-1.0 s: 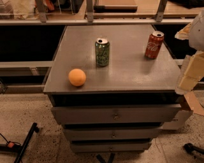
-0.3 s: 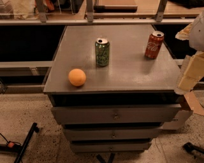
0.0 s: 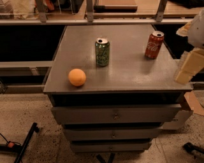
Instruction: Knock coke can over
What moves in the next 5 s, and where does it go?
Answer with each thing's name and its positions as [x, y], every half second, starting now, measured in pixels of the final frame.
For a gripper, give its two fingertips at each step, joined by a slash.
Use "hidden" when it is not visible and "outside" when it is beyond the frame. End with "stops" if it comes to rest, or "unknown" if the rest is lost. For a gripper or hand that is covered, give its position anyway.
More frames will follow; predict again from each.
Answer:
robot gripper: [179, 82]/[177, 33] [171, 69]/[177, 24] [169, 66]/[178, 23] [163, 53]/[178, 18] [155, 48]/[171, 21] [148, 47]/[162, 27] [141, 46]/[153, 34] [141, 45]/[153, 34] [142, 44]/[152, 35] [140, 44]/[151, 36] [142, 44]/[149, 38]

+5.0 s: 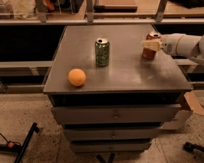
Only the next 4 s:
red coke can: [151, 46] [150, 45] [152, 42] [157, 39] [162, 35] [155, 43] [145, 51] [143, 55] [142, 58]
robot gripper: [142, 44]/[149, 38] [142, 44]/[148, 38] [144, 41]/[149, 35] [147, 40]/[153, 34] [151, 39]/[156, 32] [144, 50]/[148, 41] [138, 60]/[138, 48] [138, 64]/[137, 53] [139, 66]/[138, 55]

